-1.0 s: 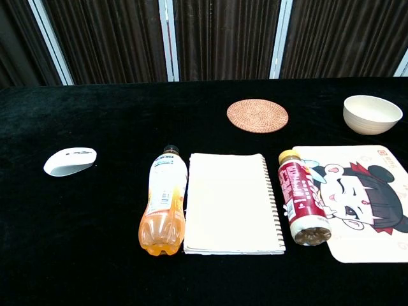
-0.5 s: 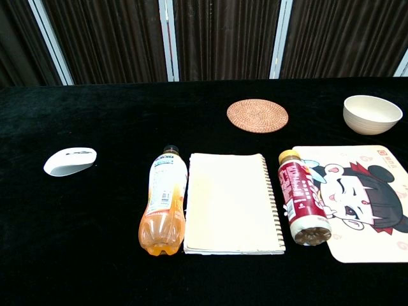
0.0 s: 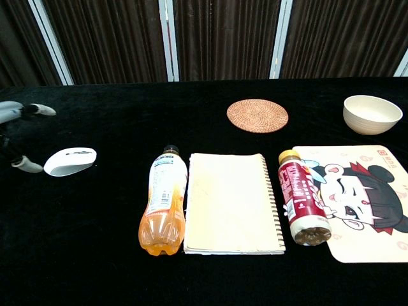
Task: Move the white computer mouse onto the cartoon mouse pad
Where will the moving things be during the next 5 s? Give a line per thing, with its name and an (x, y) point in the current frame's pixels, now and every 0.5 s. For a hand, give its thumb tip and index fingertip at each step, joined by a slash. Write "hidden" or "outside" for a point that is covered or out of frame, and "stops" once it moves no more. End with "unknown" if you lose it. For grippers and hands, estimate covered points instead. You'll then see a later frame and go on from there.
white computer mouse: (70, 161) (70, 161) (69, 166) (106, 123) (177, 98) (219, 132) (231, 153) (236, 160) stops
left robot hand: (41, 169)/(55, 113) (67, 177)/(78, 136) (71, 178)/(77, 152) (107, 135)/(113, 108) (176, 112)/(186, 84) (218, 146)/(227, 118) (231, 164)/(239, 132) (219, 144)/(235, 90) (155, 74)/(163, 10) outside outside

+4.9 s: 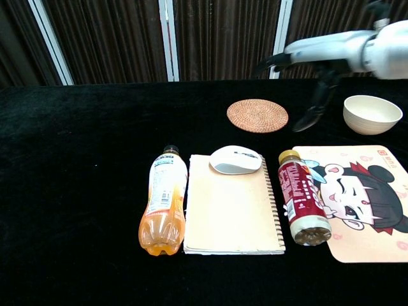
white computer mouse: (236, 160) (236, 160) (236, 160) (235, 158) (235, 150) (253, 134) (331, 149) (396, 164) (400, 182) (382, 191) (372, 194)
right robot hand: (295, 129)/(253, 76) (252, 173)/(216, 128) (248, 177)/(217, 139) (244, 180)/(214, 149) (242, 168)/(212, 143) (266, 151)/(223, 132) (351, 156)/(299, 155) (401, 172)/(375, 174) (407, 187)/(377, 190) (399, 188)/(347, 197) (389, 181)/(321, 195)

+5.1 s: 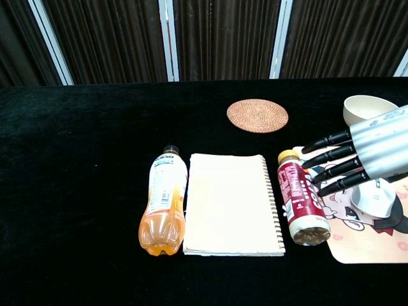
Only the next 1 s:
right robot hand: (389, 180)/(319, 194) (397, 138)/(320, 119) outside

